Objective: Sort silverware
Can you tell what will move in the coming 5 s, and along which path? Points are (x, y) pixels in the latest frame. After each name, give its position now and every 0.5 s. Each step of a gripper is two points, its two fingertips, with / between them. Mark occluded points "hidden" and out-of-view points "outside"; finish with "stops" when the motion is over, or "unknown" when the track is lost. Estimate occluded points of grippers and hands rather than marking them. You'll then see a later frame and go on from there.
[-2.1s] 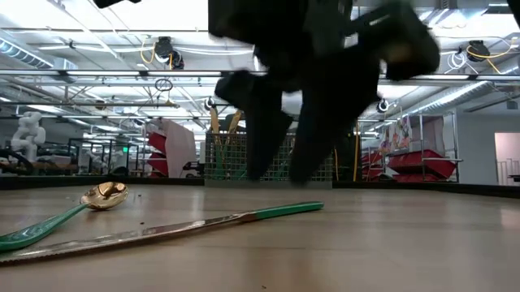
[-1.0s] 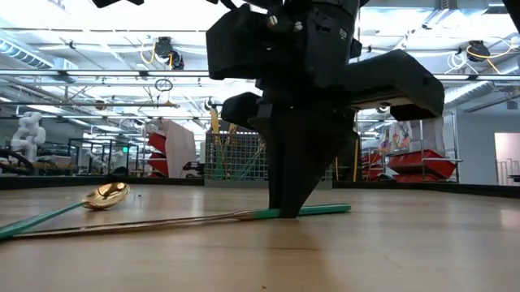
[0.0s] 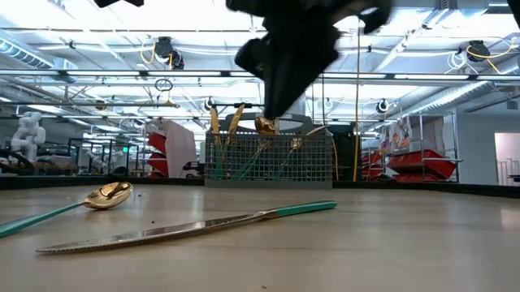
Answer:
gold knife with green handle: (187, 227) (187, 227) (187, 227) (197, 223) (217, 212) (228, 200) (233, 193) (227, 194) (221, 195) (230, 194) (230, 190)
robot's left gripper: (142, 7)/(142, 6) (147, 10)/(147, 9) (149, 11)/(149, 11) (149, 12)/(149, 11) (145, 16)/(145, 15) (144, 16)/(144, 15) (144, 16)/(144, 15) (147, 19)/(147, 19) (140, 46)/(140, 45) stops
robot's right gripper: (272, 117)/(268, 118) (273, 193)/(246, 188) (291, 214)/(261, 205) (305, 261)/(303, 260) (293, 243)/(293, 243) (266, 198)/(266, 198) (228, 127)/(228, 127) (237, 158)/(234, 158) (267, 207)/(261, 203) (274, 217)/(274, 216) (244, 166)/(244, 166)

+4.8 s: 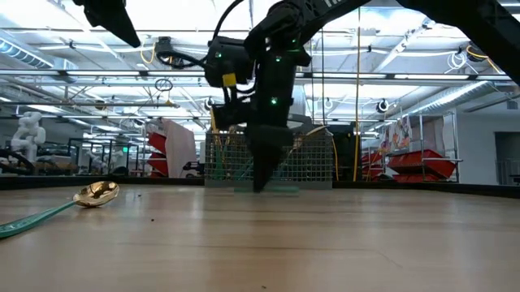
gold knife with green handle: (233, 190) (224, 189) (221, 189) (221, 189) (221, 189) (221, 189) (223, 189) (224, 189) (224, 189) (253, 192) (286, 196)
robot's left gripper: (138, 47)/(138, 47) (138, 47)/(138, 47) (149, 50)/(149, 50) (163, 107)/(163, 106) (187, 138)/(187, 138) (215, 173)/(215, 173) (231, 192)/(231, 192) (245, 153)/(245, 153) (205, 181)/(205, 181) (236, 193)/(236, 193) (257, 192)/(257, 192)
robot's right gripper: (256, 189)/(256, 189) (224, 144)/(224, 144) (231, 160)/(233, 159) (228, 160)/(228, 160) (236, 91)/(236, 91) (260, 37)/(260, 37) (259, 28)/(259, 28) (272, 41)/(272, 41) (271, 39)/(271, 39) (270, 36)/(270, 36) (282, 46)/(282, 46)

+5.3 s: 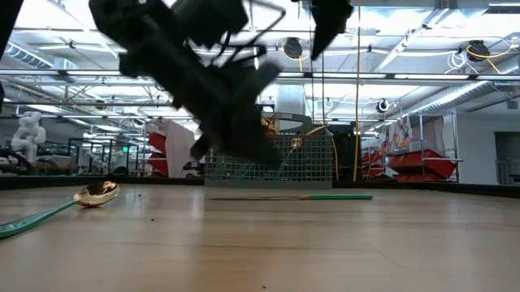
gold knife with green handle: (290, 198) (290, 198) (290, 198) (290, 198) (290, 193) (276, 165) (242, 118) (228, 75) (219, 90) (218, 119) (218, 141)
robot's left gripper: (278, 165)/(278, 165) (181, 94)/(181, 94) (152, 61)/(152, 61) (144, 68)/(144, 68) (140, 70)/(140, 70) (134, 71)/(134, 71) (128, 66)/(129, 65) (131, 63)/(131, 63) (125, 73)/(125, 73) (123, 74)/(124, 74) (131, 67)/(130, 67)
robot's right gripper: (310, 59)/(310, 59) (310, 109)/(307, 113) (303, 177)/(292, 178) (314, 224)/(306, 222) (309, 229)/(308, 228) (286, 174)/(286, 174) (220, 113)/(220, 113) (230, 77)/(230, 77) (216, 87)/(216, 87) (216, 107)/(221, 109) (226, 28)/(236, 33)

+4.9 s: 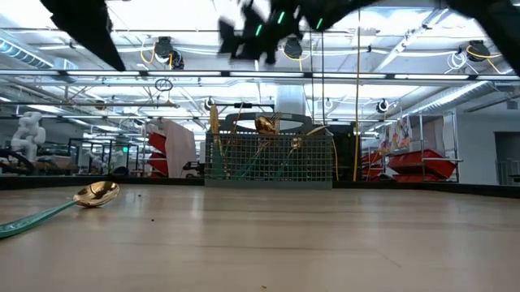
gold spoon with green handle: (55, 211) (55, 211) (55, 211) (55, 211) (178, 153) (251, 110) (263, 102) (274, 116) (280, 125) (278, 123) (276, 123)
robot's left gripper: (124, 72)/(124, 72) (115, 111)/(104, 110) (108, 163)/(60, 162) (103, 233)/(61, 239) (178, 184)/(177, 185) (249, 98)/(249, 98) (255, 89)/(255, 89) (270, 106)/(270, 106) (276, 114)/(275, 115) (277, 112)/(274, 115) (273, 110)/(269, 112)
robot's right gripper: (217, 58)/(227, 62) outside outside outside outside outside outside outside outside outside outside

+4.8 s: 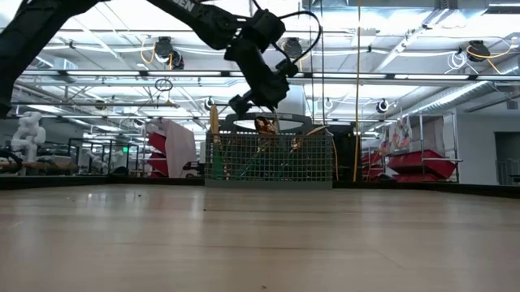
gold spoon with green handle: (277, 121) (282, 122) (283, 123) (288, 142) (291, 151) stops
robot's left gripper: (275, 105)/(272, 108) (277, 108)/(274, 111) (278, 106)/(275, 110) (275, 115)/(270, 119) (272, 89)/(268, 98) outside outside outside (147, 27)/(138, 11) (147, 63)/(140, 48) (154, 87)/(153, 74)
robot's right gripper: outside outside outside outside outside outside outside outside outside/(418, 5) (424, 15)/(409, 35) (418, 60)/(406, 78)

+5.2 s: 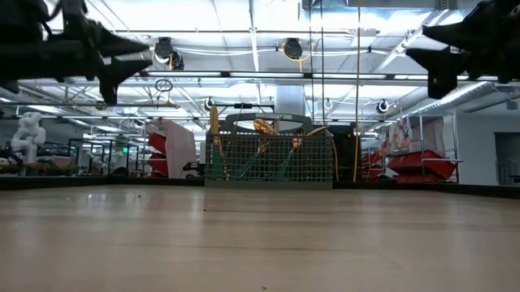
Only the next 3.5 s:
robot's left gripper: (153, 65)/(151, 52) (141, 36)/(131, 20) (140, 92)/(135, 78) stops
robot's right gripper: (420, 35)/(406, 53) (440, 25)/(418, 43) (465, 32)/(434, 49) stops

